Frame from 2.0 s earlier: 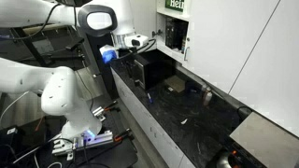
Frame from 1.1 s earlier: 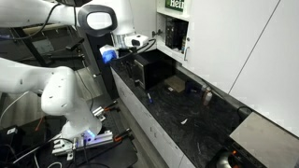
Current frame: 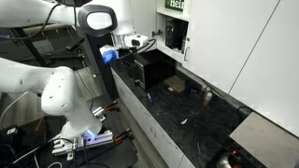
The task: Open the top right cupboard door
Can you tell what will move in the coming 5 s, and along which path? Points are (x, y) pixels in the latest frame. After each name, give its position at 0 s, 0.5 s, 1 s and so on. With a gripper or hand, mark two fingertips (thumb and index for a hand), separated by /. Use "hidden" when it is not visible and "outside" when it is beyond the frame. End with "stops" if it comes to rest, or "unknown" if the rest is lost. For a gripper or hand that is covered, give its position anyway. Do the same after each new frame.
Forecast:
human hand on the left: outside outside outside outside outside outside outside (3, 129)/(8, 127) (6, 128)/(12, 125) stops
gripper: (138, 86)/(132, 78) (138, 86)/(132, 78) (138, 86)/(132, 78) (138, 86)/(132, 78) (138, 86)/(132, 78) (138, 86)/(132, 78) (138, 86)/(132, 78) (138, 86)/(132, 78) (142, 75)/(135, 70) (148, 59)/(142, 57) (155, 51)/(150, 50)

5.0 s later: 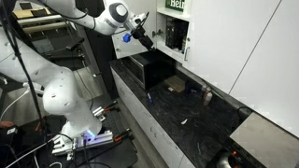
human hand on the right: outside (1, 61)/(7, 61) (11, 58)/(15, 55) outside outside outside outside outside outside outside outside
gripper: (155, 51)/(150, 50) (161, 45)/(157, 46) (170, 42)/(166, 44) (178, 41)/(174, 44) (179, 42)/(176, 44) (179, 42)/(176, 44) (183, 44)/(180, 47) (183, 38)/(182, 42) (182, 35)/(182, 40) (185, 36)/(186, 41) (191, 36)/(193, 40)

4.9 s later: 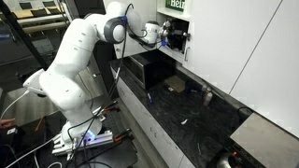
white cupboard door with metal handle: (223, 36) (223, 36) (223, 36) (222, 37) (222, 37) (220, 37) (218, 39) (215, 41) (213, 42) stops
gripper: (190, 36)/(192, 40) (193, 35)/(196, 39) (191, 35)/(195, 39) (189, 37)/(194, 40) (185, 37)/(192, 40) (180, 36)/(188, 40) (174, 38)/(184, 43) (165, 43)/(178, 48) (153, 46)/(169, 51) (156, 48)/(170, 52) (161, 47)/(170, 49)

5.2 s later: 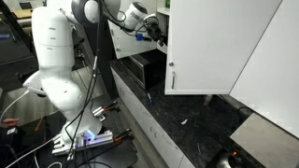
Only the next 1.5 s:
human hand on the left: (14, 124)/(19, 119) (14, 126)/(20, 124) (21, 124)/(28, 120) (20, 125)/(25, 123)
gripper: (163, 46)/(170, 47) (163, 41)/(165, 41) (158, 43)/(157, 42) (150, 49)/(146, 46)

